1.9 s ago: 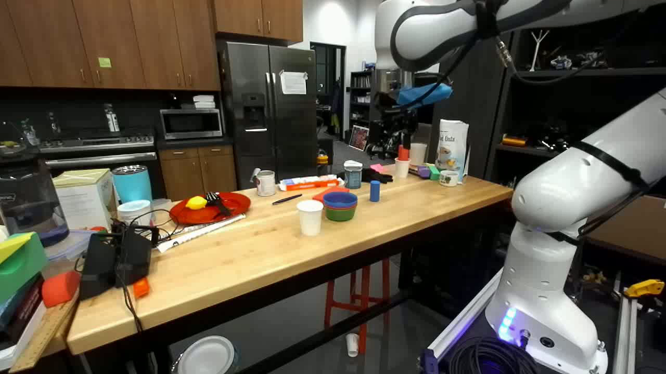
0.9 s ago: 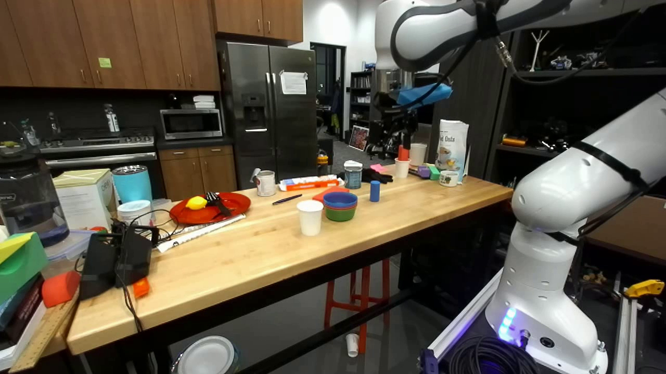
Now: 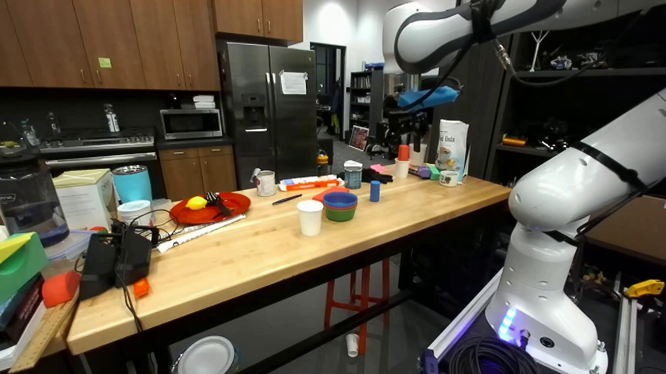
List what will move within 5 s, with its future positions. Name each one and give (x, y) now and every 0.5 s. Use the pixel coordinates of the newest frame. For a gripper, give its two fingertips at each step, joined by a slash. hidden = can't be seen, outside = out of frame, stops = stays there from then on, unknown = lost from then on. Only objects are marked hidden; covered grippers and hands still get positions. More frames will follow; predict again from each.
gripper: (415, 154)/(389, 161) (418, 160)/(391, 164) (425, 159)/(398, 161) (429, 160)/(401, 163) (434, 160)/(406, 162) (438, 160)/(412, 159) (402, 169)/(378, 163) (400, 179)/(376, 174) (415, 175)/(392, 170) (410, 171)/(388, 165) (403, 169)/(381, 163)

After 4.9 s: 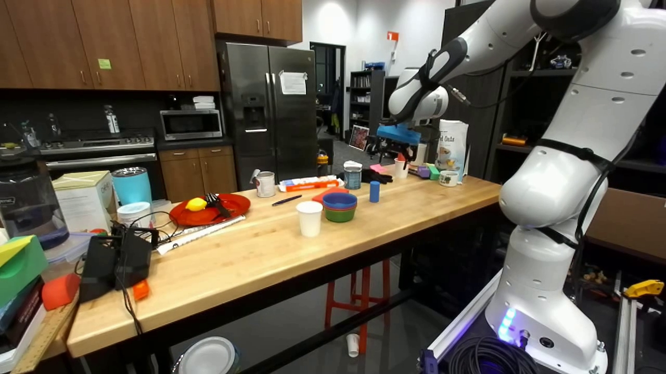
gripper: (403, 169)/(381, 163) (399, 172)/(377, 166) (393, 179)/(372, 173) (387, 183)/(367, 177) (385, 184)/(365, 177) (381, 184)/(361, 178) (378, 188)/(357, 182) (374, 191)/(361, 188) (367, 190)/(367, 190) (371, 188)/(363, 186) (376, 186)/(358, 182)

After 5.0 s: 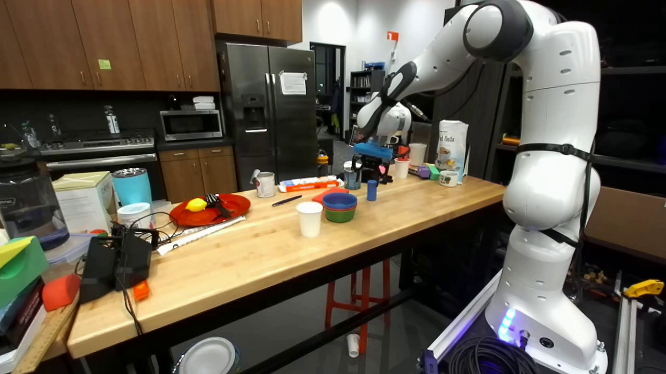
blue cylinder block: (371, 190) (371, 190) (372, 190) (372, 190) (373, 190) (375, 171) (377, 152) (371, 154) (370, 162) (363, 171) (362, 179)
gripper: (376, 186)/(358, 182) (383, 186)/(362, 182) (386, 187)/(365, 184) (378, 189)/(369, 188) (378, 188)/(369, 187) (385, 166)/(376, 165) (383, 151)/(373, 149) (375, 155)/(365, 152) (378, 162)/(368, 159) (371, 174)/(361, 170) (367, 180)/(357, 175)

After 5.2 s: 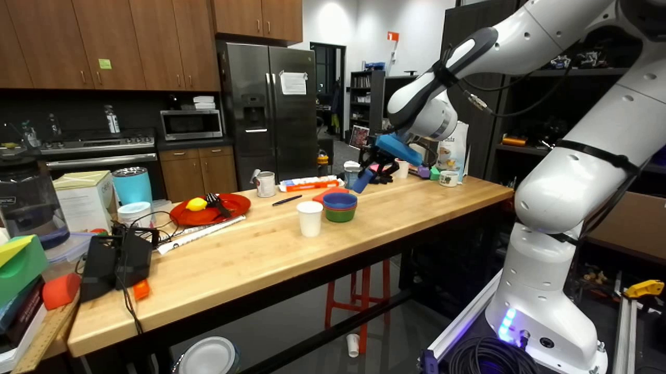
blue cylinder block: (363, 181) (362, 179) (352, 171) (347, 182) (331, 198) stops
gripper: (369, 183)/(359, 178) (368, 181)/(359, 176) (357, 174)/(349, 167) (353, 184)/(344, 178) (358, 192)/(340, 180) (357, 190)/(337, 177) (354, 184)/(335, 171) (371, 175)/(350, 165) (391, 166)/(370, 160) (396, 155)/(373, 149) (398, 134)/(375, 131)

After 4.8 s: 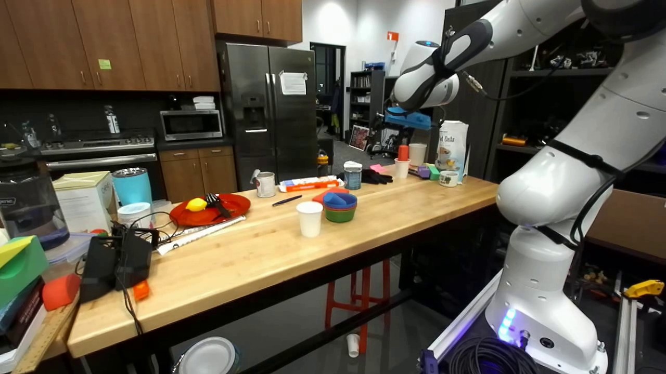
gripper: (396, 144)/(374, 139) (401, 118)/(378, 117) (398, 83)/(376, 84) (390, 61)/(370, 65) (389, 61)/(370, 65) (389, 61)/(370, 66) (388, 62)/(369, 66) (363, 76)/(346, 75) (347, 97)/(331, 93) (339, 112)/(323, 108) (337, 127)/(321, 122)

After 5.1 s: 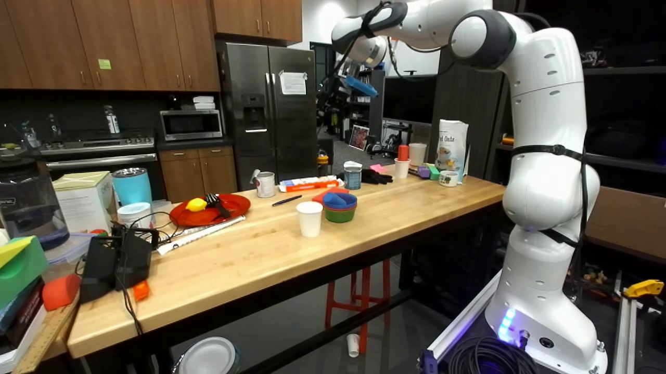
gripper: (337, 128)/(321, 123) (340, 134)/(323, 131) (339, 135)/(323, 133) (339, 136)/(323, 133) (333, 150)/(317, 147) (333, 166)/(317, 164) (335, 174)/(317, 173) (335, 181)/(317, 180) (337, 191)/(318, 191) (337, 195)/(318, 195) (332, 198)/(321, 198)

